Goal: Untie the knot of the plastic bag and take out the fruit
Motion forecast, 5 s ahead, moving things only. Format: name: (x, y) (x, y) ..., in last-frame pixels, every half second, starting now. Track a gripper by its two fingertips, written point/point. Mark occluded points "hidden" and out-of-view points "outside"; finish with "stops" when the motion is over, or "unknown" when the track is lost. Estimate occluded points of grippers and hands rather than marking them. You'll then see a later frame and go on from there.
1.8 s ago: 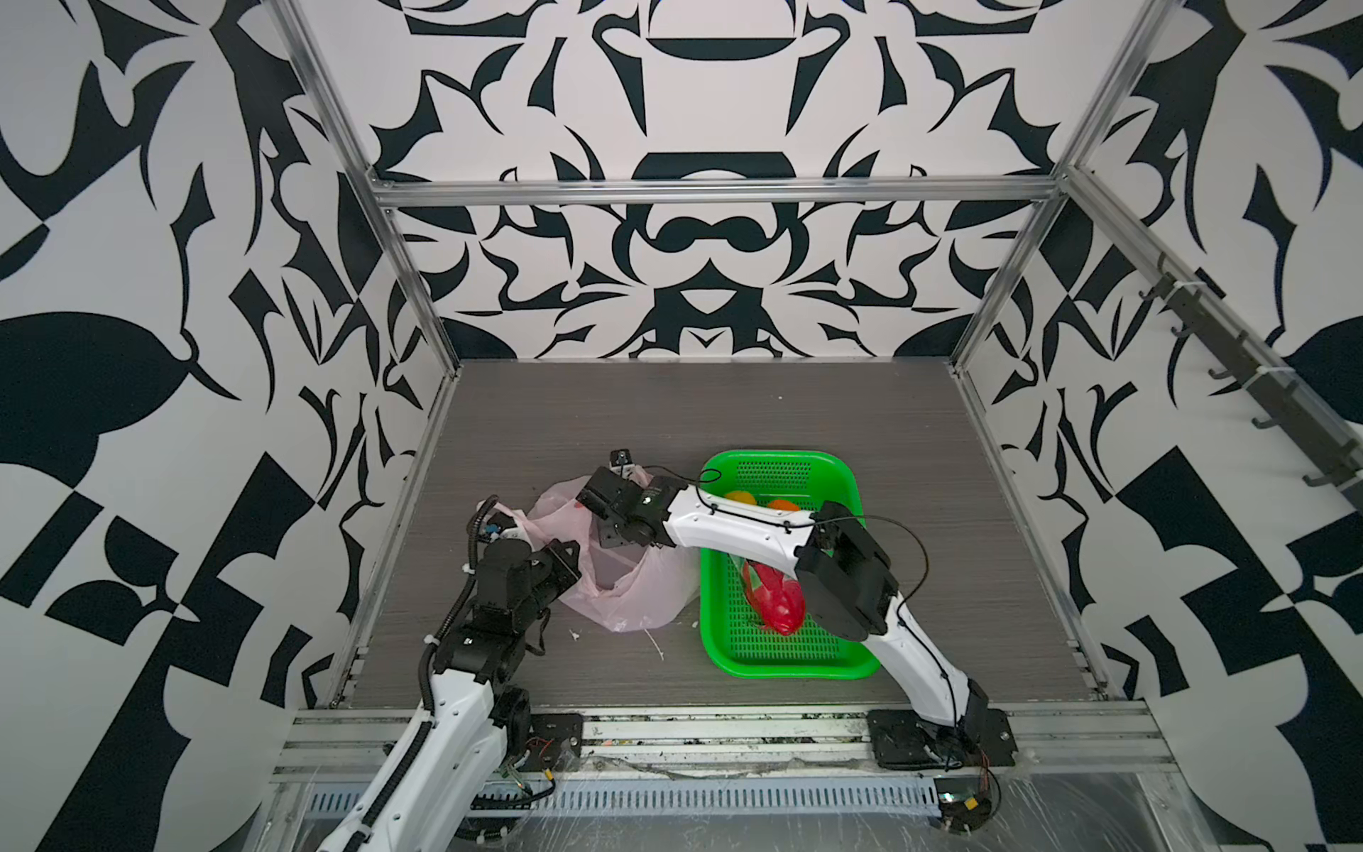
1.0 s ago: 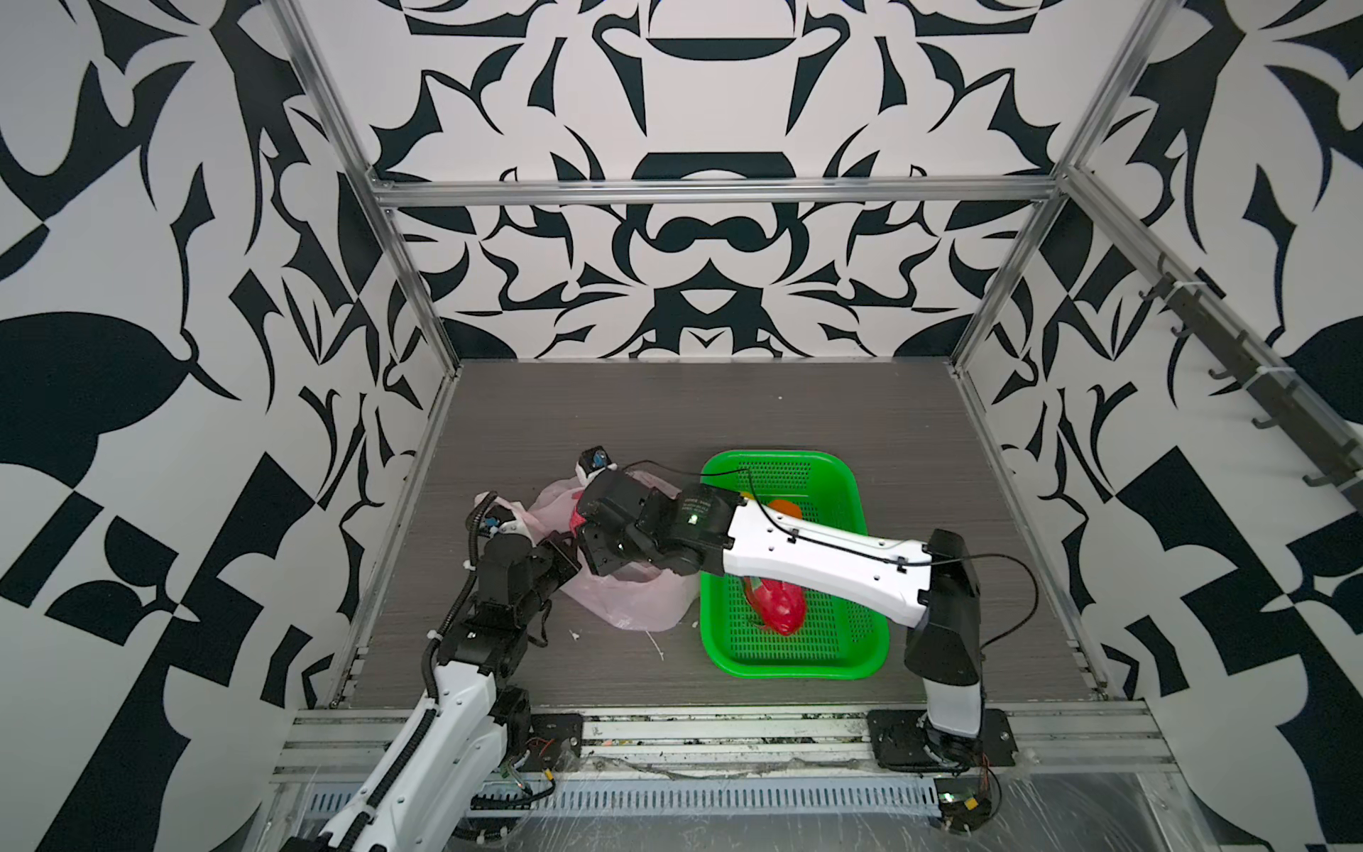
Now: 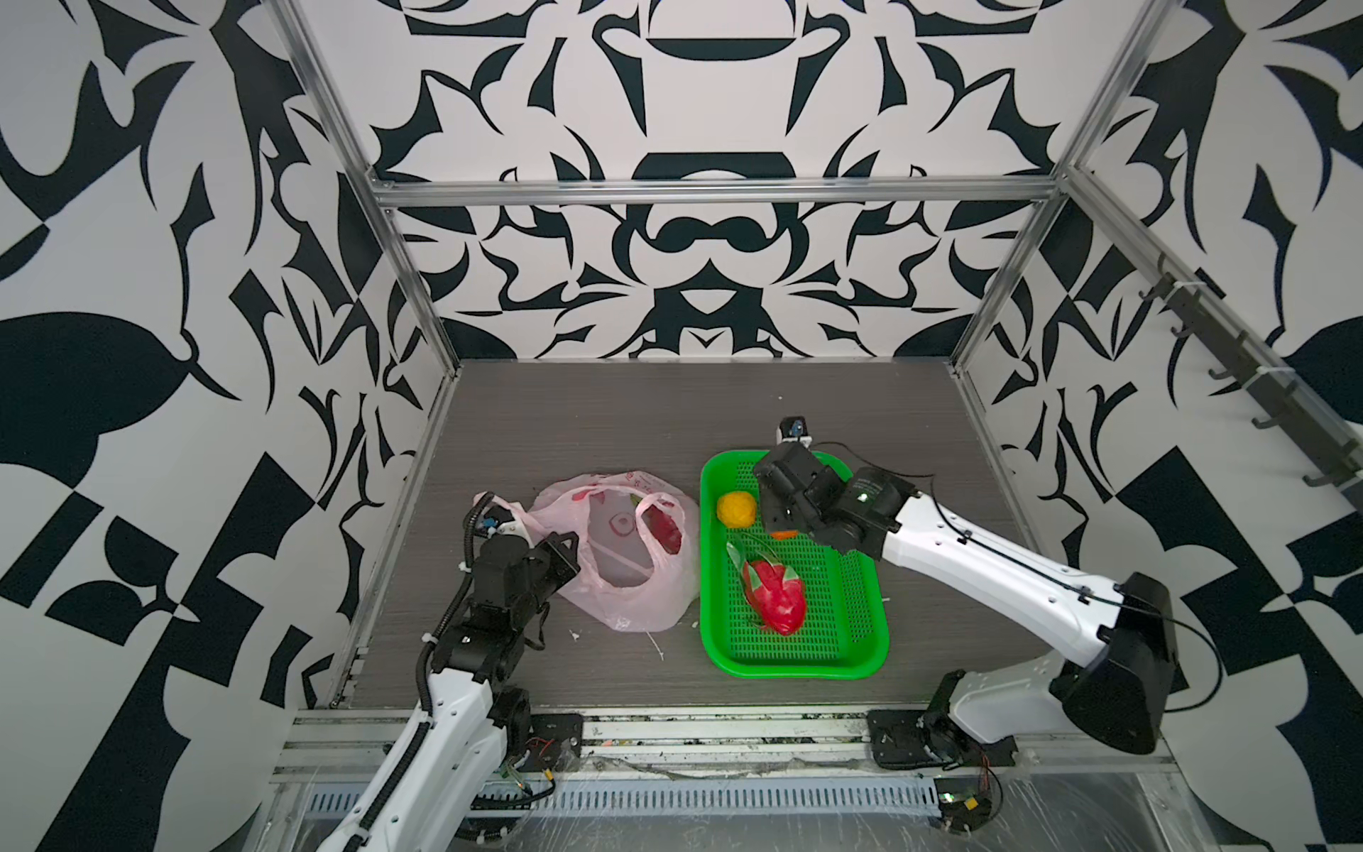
left gripper: (573, 537)/(579, 547) (581, 532)/(588, 543) (596, 541)/(603, 552) (594, 541)/(600, 552) (590, 542)/(596, 553) (589, 561)/(595, 572) (592, 571)/(598, 582) (602, 563)/(608, 574) (608, 549)/(615, 560) stops
right gripper: (769, 524)/(799, 513) (790, 569)/(820, 554) (794, 569)/(833, 556) (741, 527)/(779, 514) (563, 513)/(595, 494) (608, 570)/(632, 551) (629, 588)/(652, 571) (628, 559)/(658, 544) (638, 554)/(670, 535) stops

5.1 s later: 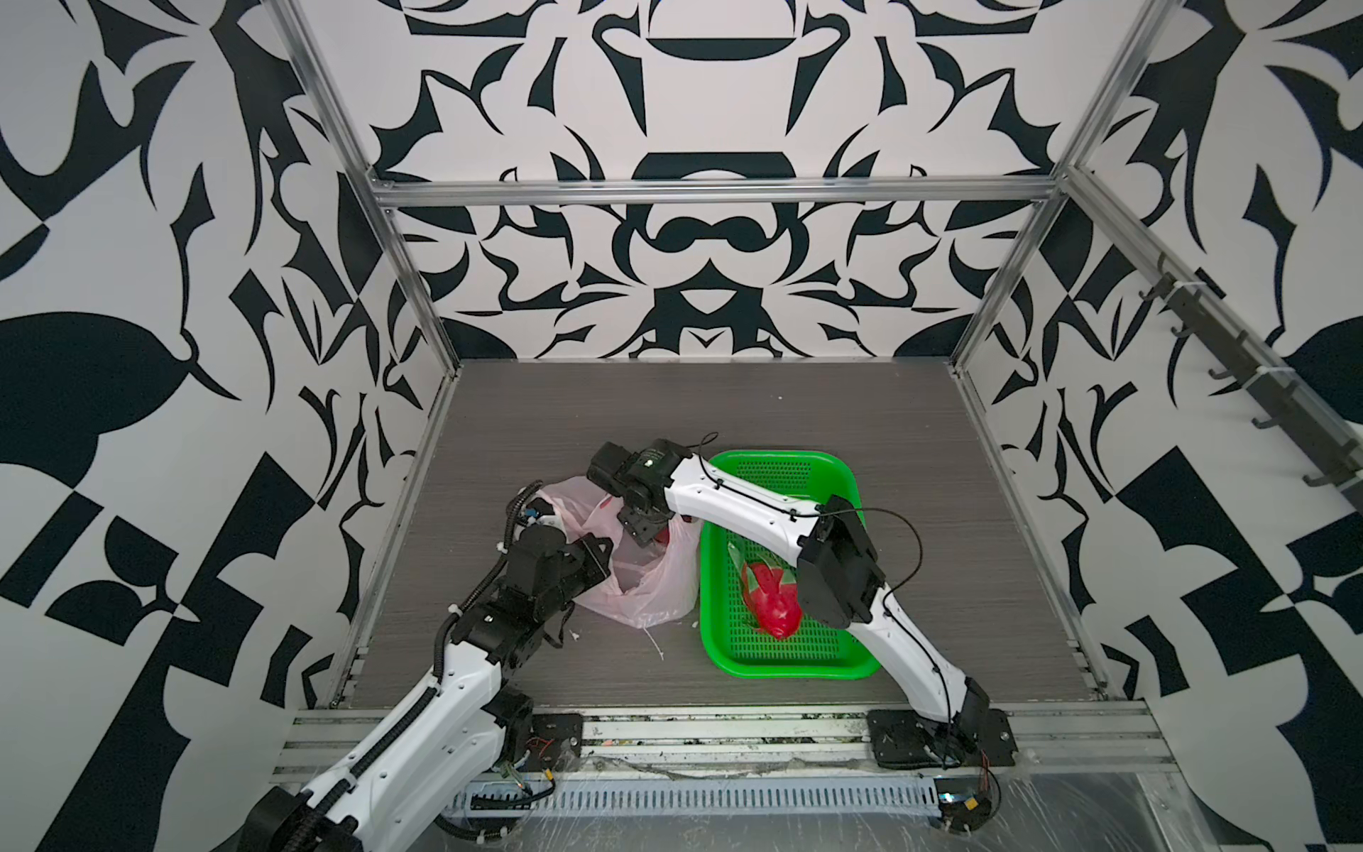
pink plastic bag: (626, 547) (626, 543) (625, 538) (623, 527) stops
dark red dragon fruit: (658, 526) (653, 525) (645, 521) (636, 522) (630, 519) (622, 500) (597, 457) (579, 415) (646, 398) (732, 425) (783, 464)
left gripper: (607, 539)/(613, 550) (606, 538)/(612, 548) (602, 534)/(608, 545) (597, 515)/(603, 526) (590, 501)/(597, 511) (586, 498)/(592, 509) (586, 505)/(592, 515) stops
right gripper: (639, 545)/(669, 524) (636, 543)/(666, 521) (635, 541)/(663, 518) (635, 552)/(660, 524) (638, 555)/(659, 522) (634, 539)/(652, 503) (602, 495)/(625, 459) (578, 452)/(605, 419) (641, 439)/(671, 406) (723, 468)/(757, 437) (766, 506)/(806, 479)

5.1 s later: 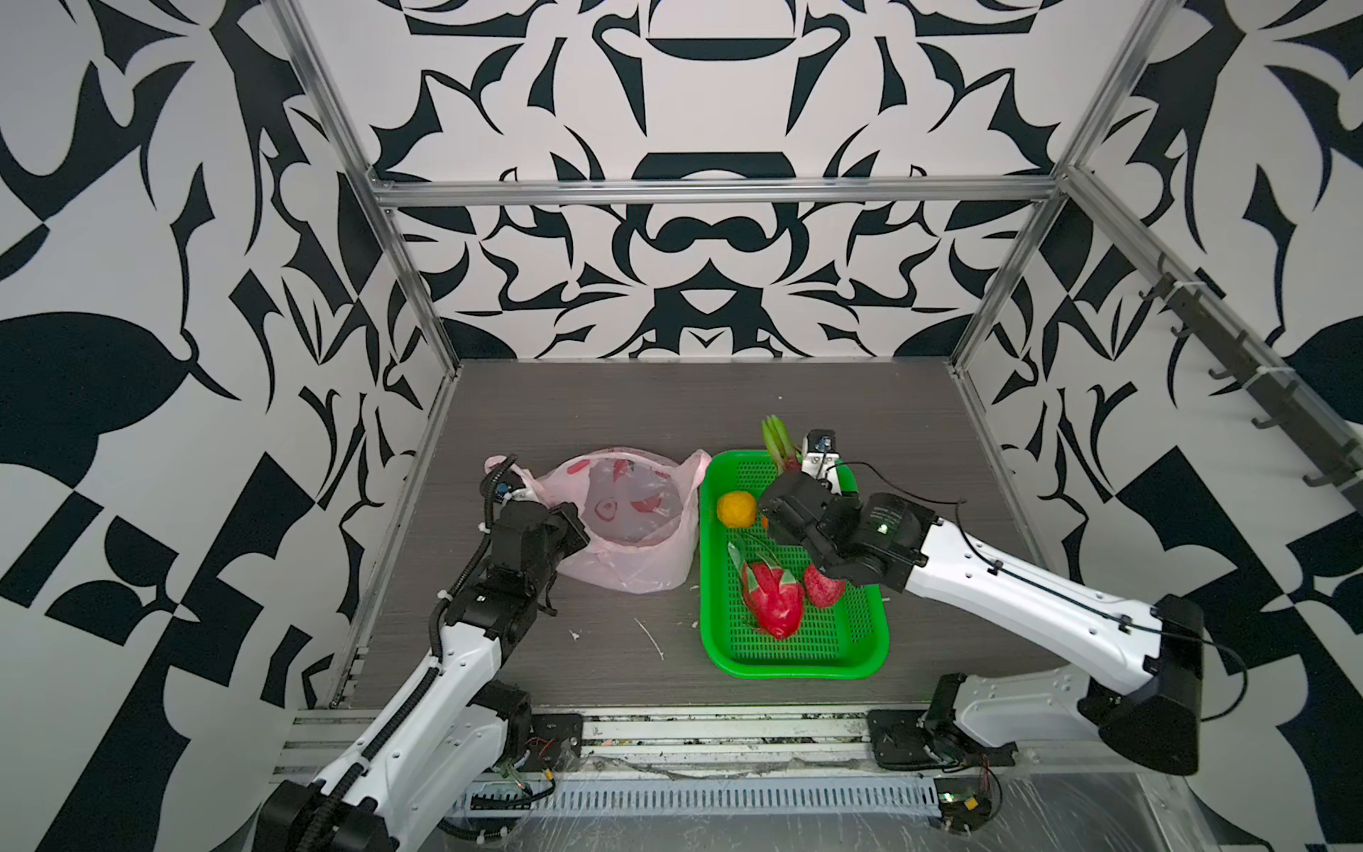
red apple: (824, 584) (824, 584) (825, 586) (826, 594) (827, 601) (828, 607) stops
dark red dragon fruit: (792, 471) (824, 490) (821, 504) (817, 518) (812, 531) (810, 542) (813, 547) stops
left gripper: (579, 511)/(586, 522) (575, 511)/(581, 524) (572, 512)/(576, 528) (575, 513)/(580, 528) (579, 514)/(585, 528) (582, 515)/(588, 529) (582, 512)/(589, 532) (576, 507)/(586, 536) (563, 499)/(577, 534) (550, 491)/(567, 531) (528, 470)/(545, 504)
right gripper: (771, 513)/(814, 488) (797, 529)/(840, 508) (798, 538)/(840, 520) (795, 542)/(837, 527) (792, 546)/(833, 535) (790, 550)/(831, 542) (790, 551)/(834, 543) (789, 548)/(840, 542) (794, 543)/(843, 537) (800, 537)/(845, 529) (829, 505)/(845, 482)

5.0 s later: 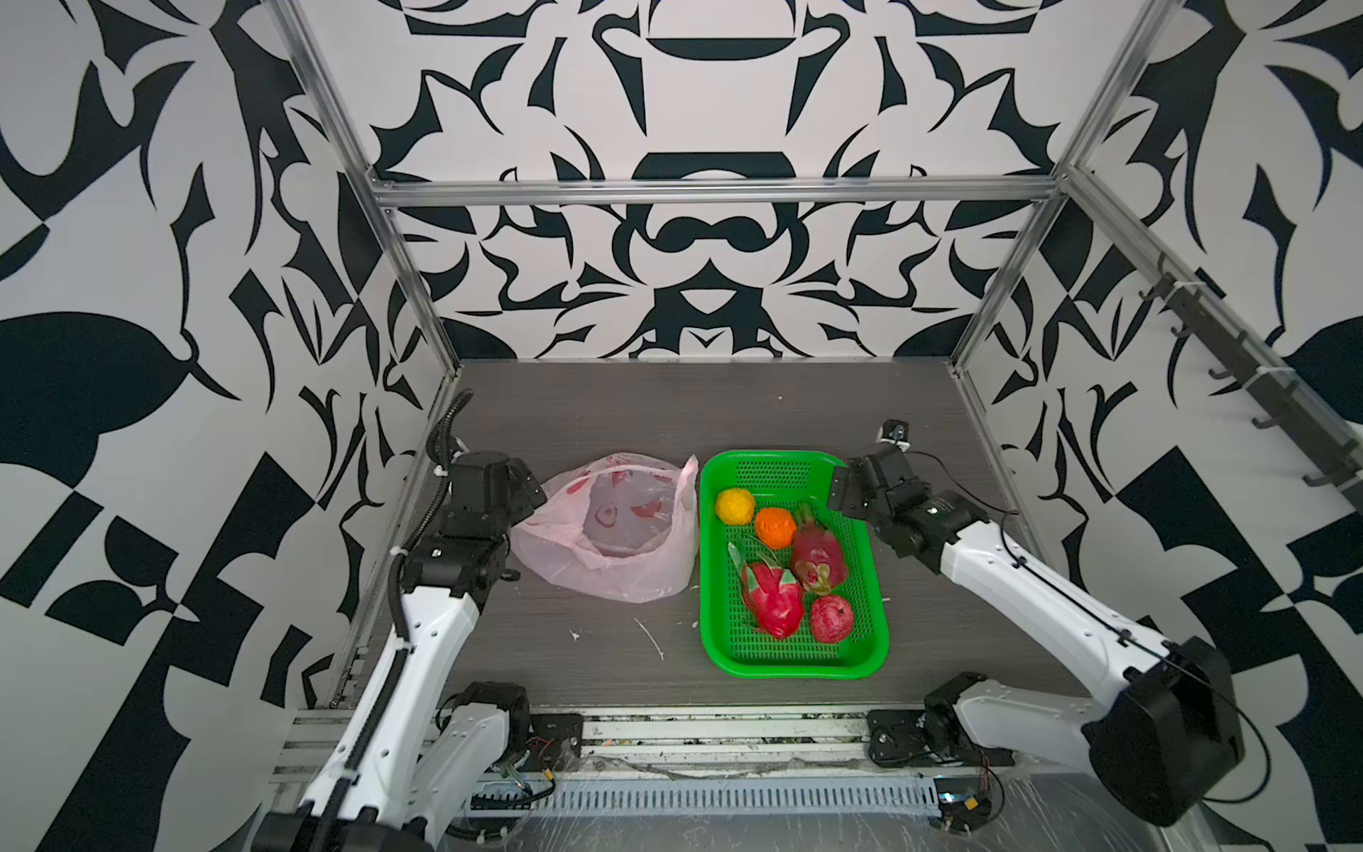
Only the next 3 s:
pink plastic bag: (607, 528) (607, 530) (609, 534) (613, 541) (615, 549) stops
left gripper: (526, 469)/(543, 503) (530, 460)/(546, 491) (538, 449)/(551, 477) (548, 453)/(558, 482) (557, 470)/(566, 501) (562, 480)/(570, 514) (566, 481)/(572, 515)
right gripper: (831, 503)/(845, 479) (854, 504)/(864, 479) (863, 500)/(872, 473) (862, 507)/(868, 479) (860, 525)/(863, 495) stops

